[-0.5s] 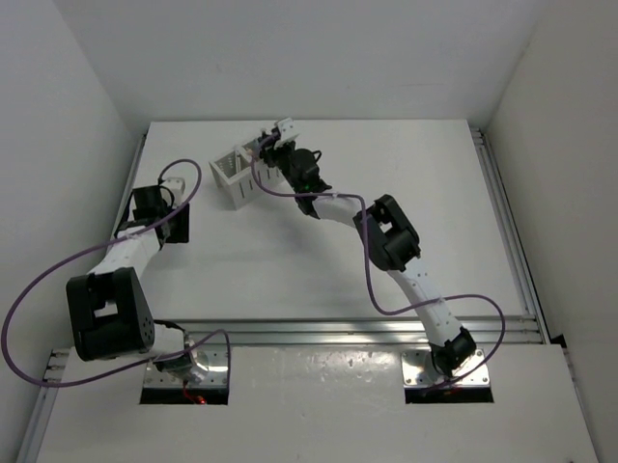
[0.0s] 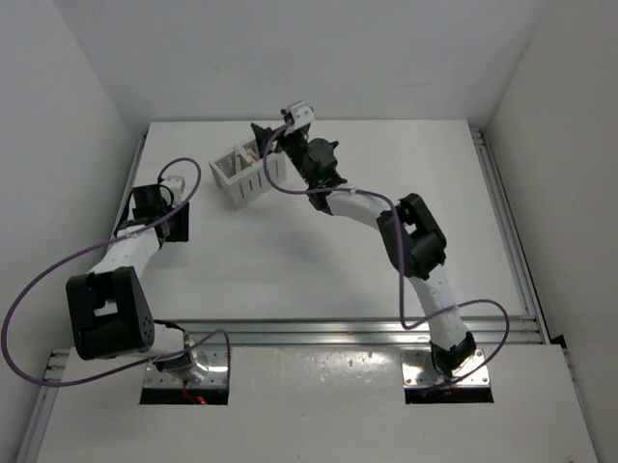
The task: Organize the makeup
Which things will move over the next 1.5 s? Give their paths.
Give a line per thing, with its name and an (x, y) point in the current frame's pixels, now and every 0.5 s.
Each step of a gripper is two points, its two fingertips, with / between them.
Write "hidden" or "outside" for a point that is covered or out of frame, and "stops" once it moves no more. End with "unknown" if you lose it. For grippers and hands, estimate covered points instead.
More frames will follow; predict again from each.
robot's left gripper: (169, 232)/(185, 233) (173, 232)/(189, 233) (179, 230)/(195, 230) (189, 228)/(205, 229)
robot's right gripper: (253, 122)/(281, 109) (325, 173)/(359, 153) (407, 308)/(444, 305) (418, 308)/(455, 315)

